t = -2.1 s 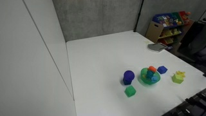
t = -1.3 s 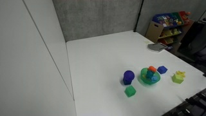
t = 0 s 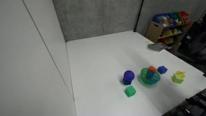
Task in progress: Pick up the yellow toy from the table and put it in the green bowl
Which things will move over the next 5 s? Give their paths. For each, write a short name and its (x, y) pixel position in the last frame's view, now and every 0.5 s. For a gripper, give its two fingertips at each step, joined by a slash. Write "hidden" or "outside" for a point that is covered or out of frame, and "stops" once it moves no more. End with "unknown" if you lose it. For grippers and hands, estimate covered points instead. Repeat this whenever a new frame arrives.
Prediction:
yellow star toy: (181, 74) (181, 74) (181, 74) (181, 74) (181, 74) (181, 74) (181, 74) (181, 74) (179, 72) (173, 65) (172, 66)
gripper: (202, 43)/(188, 44) (199, 54)/(186, 54) (193, 62)/(182, 62) (191, 67)/(180, 67) (190, 71)/(179, 71) (189, 74)/(179, 74) (187, 73)/(180, 74) (183, 72)/(181, 72) (181, 70)/(179, 70) (175, 61)/(174, 62) (173, 62)/(172, 62)

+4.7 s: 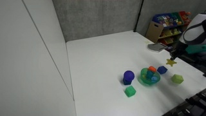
yellow star toy: (171, 63) (172, 68) (169, 73) (165, 78) (163, 77) (160, 75) (159, 75) (159, 76) (158, 77) (156, 77) (156, 78)
gripper: (173, 60)/(172, 60) (173, 65)/(172, 65) (169, 72)/(168, 72) (166, 75)/(165, 75) (163, 74)/(162, 74) (161, 72)/(161, 72) (161, 71)/(160, 72) (160, 72)/(159, 72) (159, 74)/(158, 74) (160, 71)/(155, 75) (162, 65)/(153, 70)

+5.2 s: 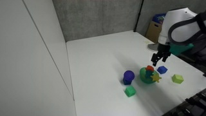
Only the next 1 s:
gripper: (163, 62)/(155, 66) (175, 47)/(165, 50) (205, 29)/(195, 31)

